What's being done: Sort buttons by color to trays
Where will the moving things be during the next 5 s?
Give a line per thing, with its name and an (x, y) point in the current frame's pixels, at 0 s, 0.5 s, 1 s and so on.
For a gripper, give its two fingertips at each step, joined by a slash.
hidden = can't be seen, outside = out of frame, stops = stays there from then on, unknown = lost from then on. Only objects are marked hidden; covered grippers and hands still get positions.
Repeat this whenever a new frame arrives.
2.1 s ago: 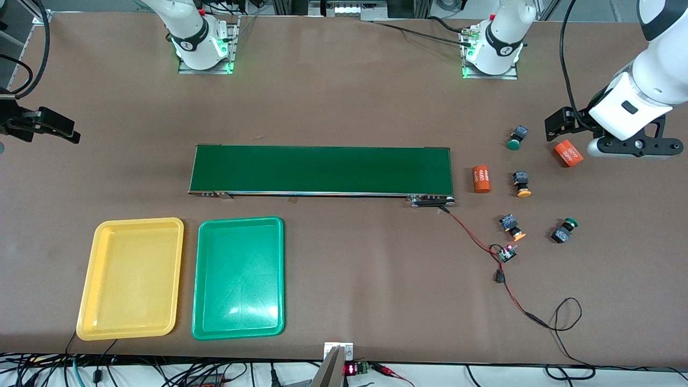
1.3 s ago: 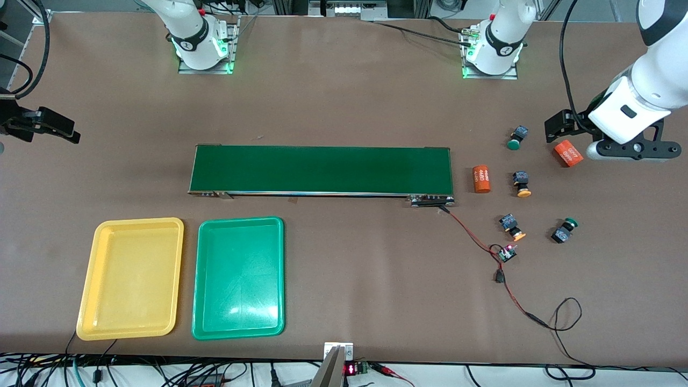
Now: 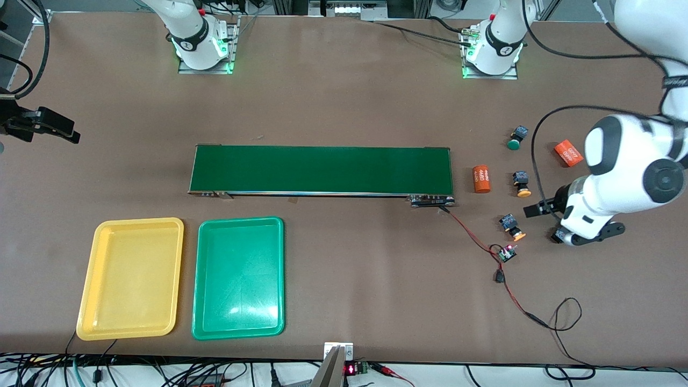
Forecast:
yellow push button: (512, 227) (512, 227) (512, 225) hidden hidden hidden hidden (407, 169) (403, 169) (397, 169) (390, 169)
robot's left gripper: (527, 210)/(557, 202) (505, 230)/(531, 223) (499, 227)/(516, 222) (505, 220)/(517, 218) (466, 181)/(479, 181) (425, 163)/(438, 163) (407, 161)/(420, 161) (404, 161)/(433, 160) (453, 179)/(485, 177) (469, 181)/(499, 181) (465, 179)/(489, 179)

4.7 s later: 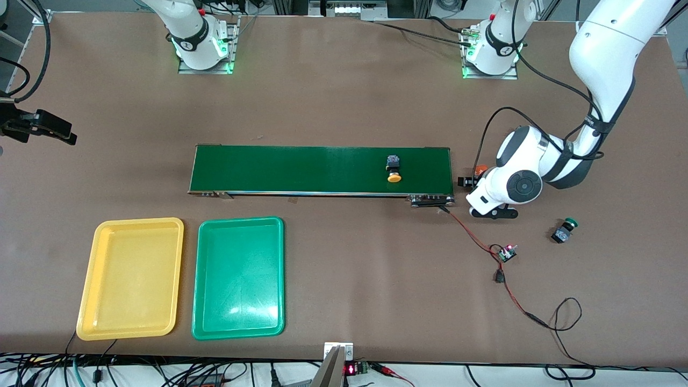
yellow push button: (393, 169) (387, 169) (380, 169) (373, 169) (366, 169) (359, 169) (352, 169) (345, 169) (338, 169) (330, 169) (324, 169)
orange cylinder: (482, 178) (482, 180) (483, 182) (458, 178) (434, 174) (418, 171) (410, 169) (401, 166) (395, 166) (387, 166) (381, 166)
robot's left gripper: (465, 181)/(493, 181) (469, 179)/(485, 179) (473, 184)/(489, 185) (458, 181)/(470, 191) (423, 167)/(429, 181) (416, 161)/(421, 180) (414, 153)/(423, 180) (438, 155)/(464, 174) (474, 173)/(508, 179) (529, 199)/(562, 202) (545, 219)/(574, 233)
robot's right gripper: (29, 138)/(73, 141) (30, 139)/(74, 141) (32, 139)/(76, 141) (34, 139)/(77, 141) (41, 145)/(83, 147) (52, 150)/(92, 151) (56, 157)/(96, 158) (86, 164)/(124, 162) (166, 175)/(202, 168) (234, 175)/(268, 172) (281, 168)/(313, 169)

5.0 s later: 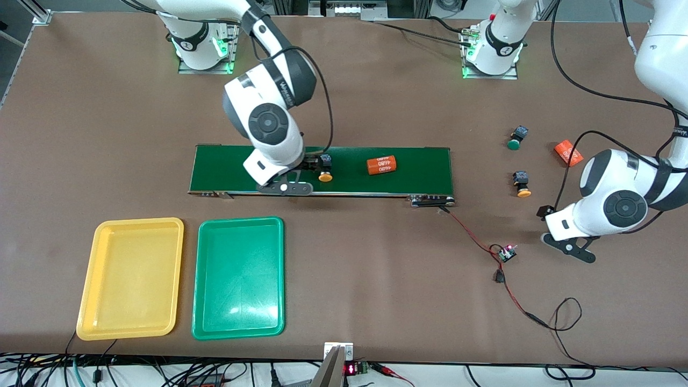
yellow push button: (325, 169) (318, 169) (311, 169) (301, 170) (279, 175) (206, 207) (151, 234) (148, 247) (156, 252) stops
orange cylinder: (382, 166) (374, 166) (367, 166) (360, 166) (353, 166) (346, 166) (339, 166) (332, 167) (325, 167) (319, 167) (312, 167)
green push button: hidden hidden hidden hidden (466, 180) (439, 173) (418, 169) (413, 169) (407, 169) (400, 169) (394, 169)
robot's left gripper: (544, 218)/(574, 231) (548, 227)/(568, 239) (549, 229)/(561, 236) (513, 212)/(526, 219) (451, 185)/(464, 189) (413, 172)/(426, 174) (411, 174)/(439, 177) (462, 190)/(493, 187) (505, 190)/(534, 184) (508, 178)/(537, 174) (508, 180)/(530, 178)
robot's right gripper: (279, 168)/(310, 170) (291, 167)/(321, 168) (292, 166)/(321, 167) (296, 168)/(309, 169) (272, 176)/(286, 178) (182, 213)/(196, 215) (145, 235)/(160, 234) (141, 249)/(155, 248) (143, 252)/(162, 251) (127, 242)/(159, 241) (136, 226)/(170, 223)

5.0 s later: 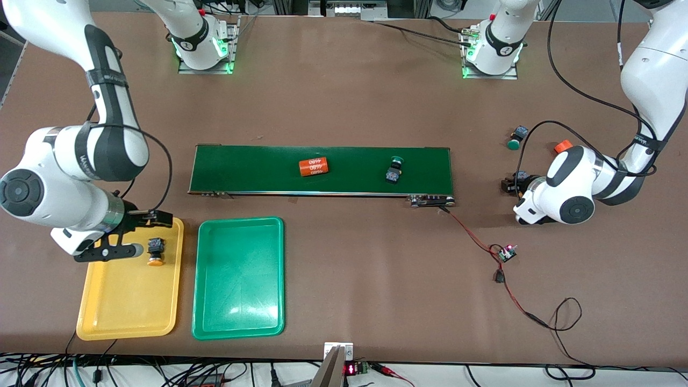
orange cylinder: (313, 167) (306, 167) (299, 167) (293, 167) (286, 167) (280, 167) (273, 167) (267, 167) (261, 167) (255, 167) (249, 167)
green push button: (394, 169) (388, 169) (381, 169) (374, 169) (367, 169) (360, 169) (354, 169) (349, 169) (343, 169) (336, 169) (326, 179)
yellow push button: (521, 184) (493, 181) (464, 178) (437, 175) (422, 176) (416, 176) (411, 176) (405, 176) (399, 176) (393, 176) (387, 176)
robot's left gripper: (507, 180)/(530, 177) (511, 180)/(524, 179) (481, 181)/(494, 181) (428, 169)/(442, 169) (418, 169)/(444, 169) (409, 173)/(440, 171) (476, 196)/(509, 191) (522, 193)/(556, 194) (524, 170)/(553, 180) (514, 146)/(536, 160) (516, 135)/(537, 150)
robot's right gripper: (134, 227)/(168, 224) (157, 212)/(193, 211) (179, 201)/(214, 201) (194, 195)/(229, 197) (205, 190)/(240, 191) (233, 177)/(267, 180) (281, 162)/(313, 166) (313, 161)/(342, 167) (322, 166)/(350, 174) (326, 173)/(343, 178) (324, 175)/(336, 179)

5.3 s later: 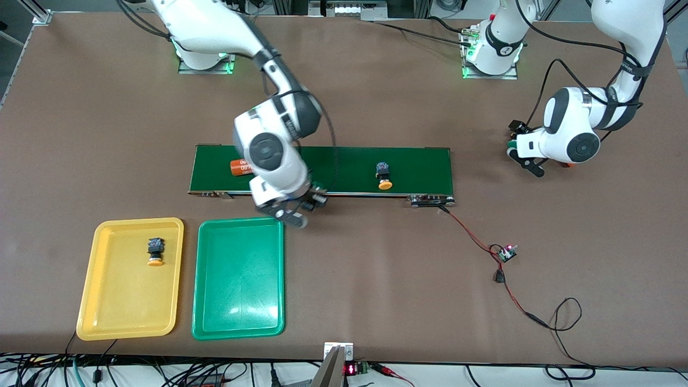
orange cylinder: (245, 167) (241, 166) (233, 164) (226, 164) (220, 164) hidden (201, 166) (191, 170) (177, 176) (161, 183) (159, 184)
green push button: (307, 199) (266, 228) (225, 248) stops
yellow push button: (384, 176) (376, 176) (370, 176) (363, 176) (356, 176) (348, 176) (341, 176) (337, 176) (334, 176) (331, 175) (324, 178)
green push button: (517, 138) hidden hidden hidden hidden (438, 167) (426, 168) (418, 169) (411, 169) (404, 169) (397, 169)
robot's left gripper: (513, 128)/(533, 144) (502, 128)/(522, 141) (509, 133)/(519, 139) (518, 154)/(530, 160) (468, 166)/(481, 169) (429, 167)/(442, 168) (417, 167)/(443, 170) (483, 180)/(514, 177) (546, 180)/(575, 170) (563, 166)/(587, 151) (554, 159)/(571, 148)
robot's right gripper: (302, 201)/(314, 205) (256, 233)/(269, 237) (216, 255)/(229, 257) (214, 254)/(227, 253) (204, 257)/(232, 254) (235, 223)/(267, 224) (291, 188)/(322, 189) (306, 172)/(337, 174) (307, 173)/(337, 175) (313, 174)/(335, 176) (317, 175)/(329, 176)

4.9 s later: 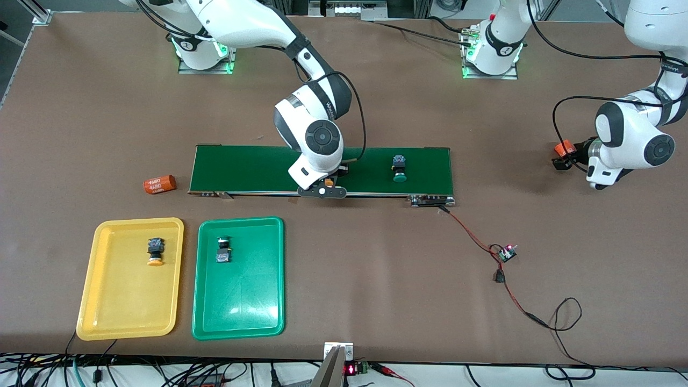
yellow push button: (327, 175) (314, 185) (229, 230) (158, 242) (113, 248) (125, 254) stops
green push button: (399, 169) (392, 169) (386, 169) (380, 169) (373, 169) (367, 169) (360, 169) (353, 169) (347, 169) (340, 169) (334, 169)
orange cylinder: (569, 153) (567, 157) (557, 175) (481, 177) hidden (433, 173) (427, 170) (422, 167) (415, 167) (409, 167) (404, 167)
robot's left gripper: (554, 161)/(574, 147) (558, 159)/(570, 151) (547, 175)/(562, 170) (472, 180)/(489, 180) (447, 169)/(461, 177) (438, 164)/(444, 178) (430, 158)/(432, 173) (427, 155)/(429, 175) (441, 151)/(448, 179) (489, 162)/(511, 187) (524, 180)/(559, 195)
robot's right gripper: (317, 175)/(329, 176) (305, 187)/(318, 189) (224, 226)/(238, 229) (152, 242)/(166, 241) (106, 250)/(120, 246) (116, 258)/(129, 253) (104, 258)/(135, 247) (122, 241)/(155, 233) (178, 218)/(211, 213) (246, 184)/(279, 182) (276, 165)/(308, 165)

